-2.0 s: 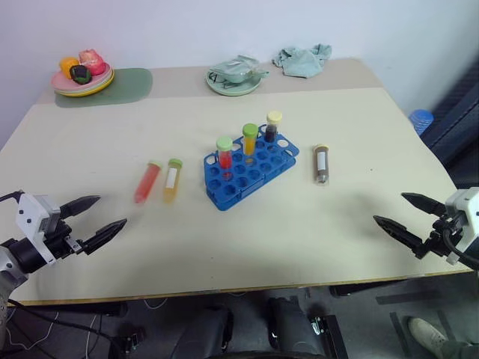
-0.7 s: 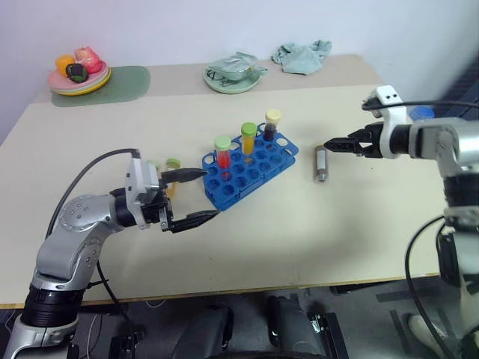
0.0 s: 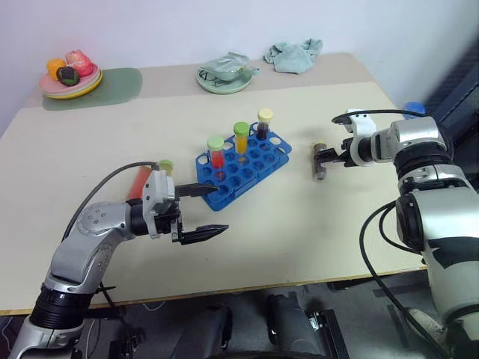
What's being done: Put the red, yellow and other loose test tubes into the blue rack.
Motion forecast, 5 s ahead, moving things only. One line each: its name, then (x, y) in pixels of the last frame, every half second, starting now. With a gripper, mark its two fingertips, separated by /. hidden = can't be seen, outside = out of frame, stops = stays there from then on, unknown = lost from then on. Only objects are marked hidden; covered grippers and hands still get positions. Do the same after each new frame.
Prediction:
brown test tube with cream cap: (320, 162) (311, 161) (312, 157) (301, 129) (285, 122) (273, 130) (276, 129) (277, 129) (277, 130) (278, 130) (275, 136)
yellow test tube with green cap: (163, 182) (158, 182) (158, 182) (157, 182) (155, 184) stops
left gripper: (219, 188)/(229, 226) (218, 191)/(229, 229) (214, 193)/(225, 230) (203, 194)/(216, 228) (189, 193)/(204, 224) (170, 191)/(192, 217) (181, 197)/(199, 230) (179, 196)/(196, 229) (179, 194)/(197, 226) stops
right gripper: (323, 153)/(314, 159) (312, 151)/(303, 155) (309, 146)/(301, 151) (304, 119)/(292, 122) (295, 110)/(279, 109) (284, 117)/(268, 115) (287, 116)/(269, 114) (288, 117)/(272, 115) (288, 117)/(272, 116) (288, 117)/(272, 117) (288, 122)/(266, 124)

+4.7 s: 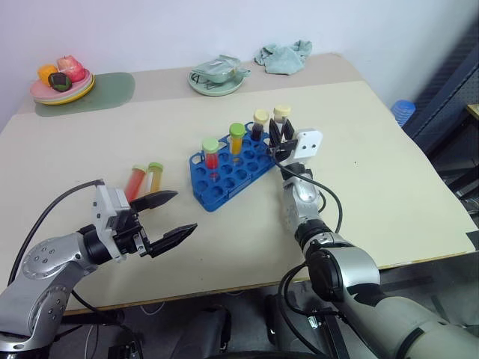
brown test tube with cream cap: (277, 131) (274, 139) (276, 145) (284, 146) (285, 145) (286, 145) (286, 145) (285, 145) (284, 145) (286, 144) (292, 146)
yellow test tube with green cap: (153, 185) (152, 185) (155, 184) (161, 181) (161, 181) (162, 181) (169, 180) (169, 180) (169, 174) (185, 159) (239, 145)
red test tube with light green cap: (133, 186) (132, 187) (135, 186) (140, 184) (140, 183) (141, 182) (142, 182) (144, 181) (143, 183) (143, 183) hidden
left gripper: (178, 191)/(198, 224) (178, 192)/(198, 224) (158, 187)/(183, 210) (139, 171)/(155, 178) (162, 163)/(149, 162) (175, 169)/(153, 168) (179, 176)/(161, 175) (179, 175)/(163, 173) (180, 165)/(167, 163) (194, 144)/(191, 146) (241, 124)/(252, 135)
right gripper: (287, 119)/(271, 118) (288, 124)/(263, 128) (295, 129)/(266, 142) (307, 133)/(286, 163) (311, 133)/(299, 172) (308, 135)/(298, 172) (316, 137)/(303, 175) (319, 138)/(306, 176) (322, 139)/(308, 177) (331, 145)/(313, 181) (347, 157)/(322, 189)

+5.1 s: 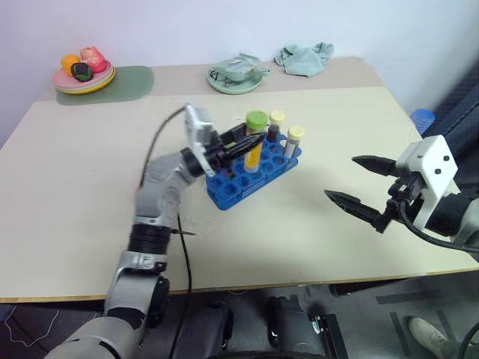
yellow test tube with green cap: (254, 142) (277, 141) (270, 148) (273, 151) (275, 155) (271, 160) stops
left gripper: (256, 122)/(267, 133) (275, 123)/(293, 132) (269, 132)/(285, 140) (272, 135)/(287, 144) (274, 139)/(289, 148) (268, 143)/(287, 156) (229, 114)/(254, 131) (177, 122)/(177, 126) (160, 158)/(140, 153) (159, 172)/(143, 168) (159, 173)/(146, 170)
right gripper: (352, 159)/(324, 191) (357, 162)/(325, 193) (358, 159)/(326, 188) (360, 162)/(327, 192) (361, 165)/(328, 195) (362, 175)/(329, 203) (354, 172)/(324, 200) (336, 165)/(312, 194) (328, 165)/(306, 194) (325, 177)/(306, 209) (314, 178)/(299, 218)

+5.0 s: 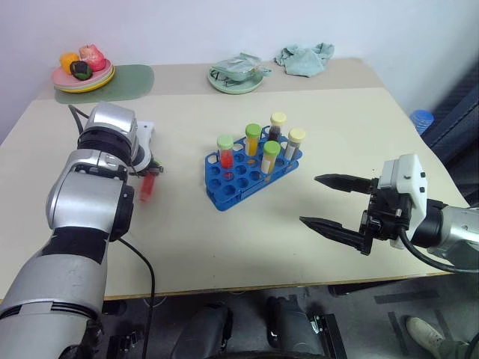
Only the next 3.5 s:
red test tube with light green cap: (150, 180) (181, 165) (231, 144) (237, 153) (243, 162) (244, 173) (243, 177) (242, 177)
left gripper: (159, 173)/(146, 170) (188, 149)/(196, 156) (231, 123)/(244, 135) (236, 135)/(249, 146) (241, 147)/(255, 157) (240, 156)/(260, 172) (208, 168)/(230, 190) (166, 179)/(188, 203)
right gripper: (314, 178)/(299, 218) (314, 177)/(299, 214) (326, 174)/(306, 207) (337, 177)/(312, 207) (347, 180)/(319, 207) (351, 179)/(321, 205) (356, 182)/(327, 206) (364, 188)/(334, 209)

